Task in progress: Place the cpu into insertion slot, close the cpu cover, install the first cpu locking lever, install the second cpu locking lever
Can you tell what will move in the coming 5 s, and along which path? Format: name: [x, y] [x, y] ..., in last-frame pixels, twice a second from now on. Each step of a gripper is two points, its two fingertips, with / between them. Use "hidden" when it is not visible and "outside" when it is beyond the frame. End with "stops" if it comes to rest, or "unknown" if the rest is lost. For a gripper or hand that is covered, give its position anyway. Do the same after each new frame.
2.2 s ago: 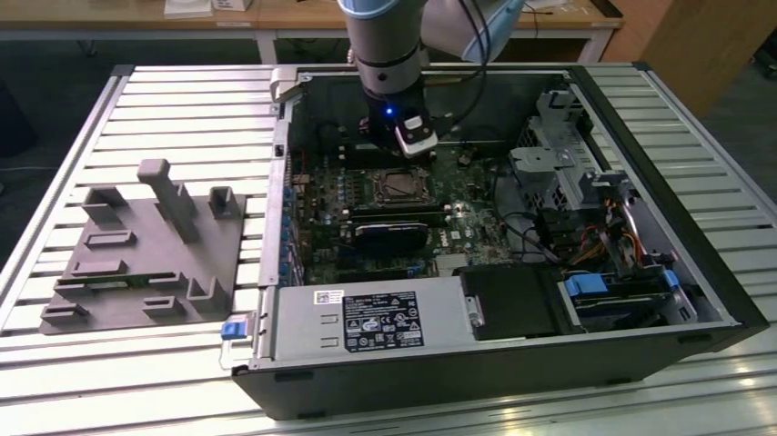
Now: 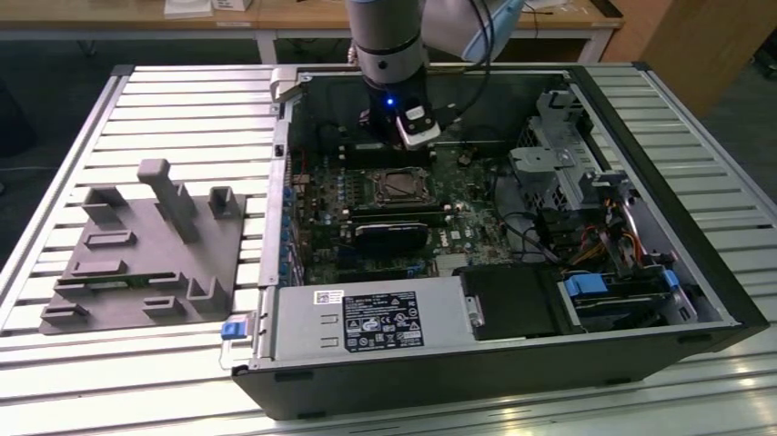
gripper: [409, 164]/[408, 164] [409, 161]/[409, 161] [409, 161]/[409, 161] [410, 164]/[409, 164] [409, 166]/[409, 166] [409, 170]/[408, 170] [409, 173]/[408, 173] [408, 176]/[408, 176] [408, 180]/[407, 180] [407, 184]/[406, 184] [405, 187]/[405, 187]

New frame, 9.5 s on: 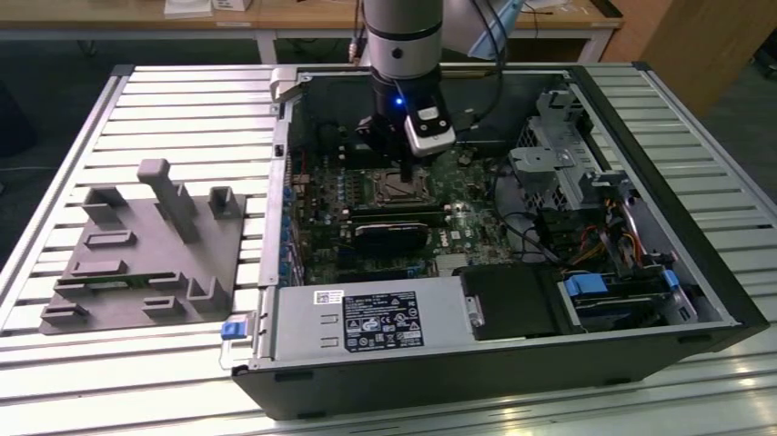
gripper: [408, 186]/[408, 186] [410, 191]/[409, 191] [410, 195]/[409, 195] [409, 195]/[409, 195] [408, 196]/[408, 196] [405, 199]/[404, 199] [399, 202]/[399, 202] [397, 206]/[396, 206] [393, 207]/[393, 207] stops

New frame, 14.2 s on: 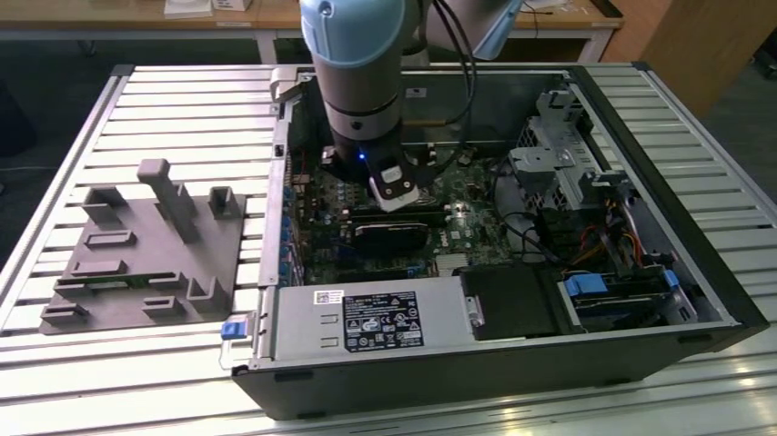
gripper: [376, 200]/[376, 200] [378, 198]/[377, 198] [384, 200]/[383, 200] [396, 199]/[396, 199] [404, 197]/[403, 197] [403, 193]/[403, 193] [405, 192]/[404, 192] [408, 190]/[407, 190] stops

